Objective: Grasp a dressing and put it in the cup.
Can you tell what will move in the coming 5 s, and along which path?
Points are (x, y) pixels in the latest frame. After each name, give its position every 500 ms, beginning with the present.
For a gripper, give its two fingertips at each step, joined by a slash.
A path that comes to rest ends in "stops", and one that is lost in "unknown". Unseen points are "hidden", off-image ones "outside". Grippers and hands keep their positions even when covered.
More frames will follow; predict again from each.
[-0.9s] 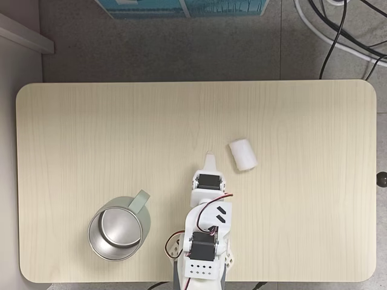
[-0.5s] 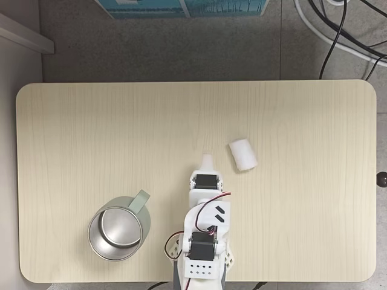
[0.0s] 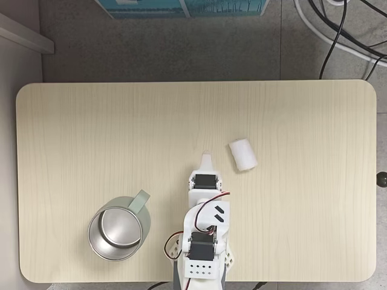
white gauze dressing roll: (243, 155) (243, 155) (243, 155) hidden hidden hidden (175, 150) (136, 187) (115, 213) (119, 219) (123, 225)
white robot gripper: (206, 151)/(206, 154) (221, 158)/(225, 157) (235, 166)/(244, 161) (237, 166)/(248, 160) (236, 163)/(249, 159) (234, 161)/(250, 158) (186, 156)/(202, 156) (127, 193)/(143, 191) (104, 220)/(122, 216) (104, 228)/(124, 223) (105, 236)/(126, 230)

